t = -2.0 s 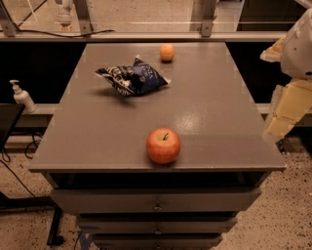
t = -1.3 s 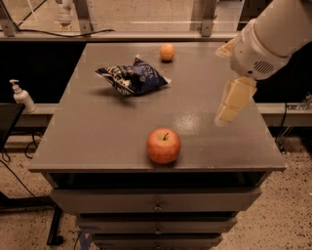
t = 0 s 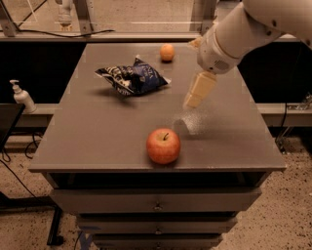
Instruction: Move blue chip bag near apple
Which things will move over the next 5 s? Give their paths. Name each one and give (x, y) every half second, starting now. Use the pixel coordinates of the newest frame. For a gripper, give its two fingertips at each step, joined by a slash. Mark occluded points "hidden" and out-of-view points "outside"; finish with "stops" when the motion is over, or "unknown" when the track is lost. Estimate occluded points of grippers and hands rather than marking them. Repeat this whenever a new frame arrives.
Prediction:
blue chip bag: (133, 78) (133, 78) (133, 78) (129, 76) (129, 77) (137, 80) (157, 82) (182, 86) (213, 94) (228, 103) (226, 108)
robot gripper: (187, 107)/(189, 44) (171, 94)/(172, 34) (153, 88)/(155, 37) (140, 82)/(142, 47) (142, 76)/(143, 58) (148, 73)/(148, 64) (167, 73)/(168, 67) (194, 78)/(195, 71) (227, 85)/(227, 78) (243, 95)/(244, 88) (242, 101)/(244, 94)

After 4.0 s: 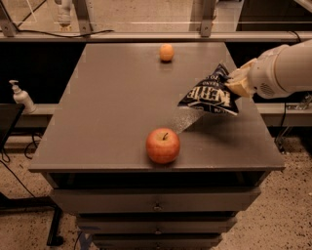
blue chip bag: (213, 94) (228, 103) (226, 108) (217, 111) (207, 114) (201, 115) (195, 117) (194, 117) (190, 119) (192, 120) (193, 121)
robot gripper: (227, 85)/(227, 78) (243, 95)/(244, 88) (242, 101)/(244, 94) (233, 104)/(235, 97) (224, 108)/(226, 101) (218, 109)/(221, 102) (213, 110)/(215, 103) (211, 110)/(214, 103) (203, 119)/(218, 99) (198, 134)/(238, 88) (209, 141)/(259, 85)

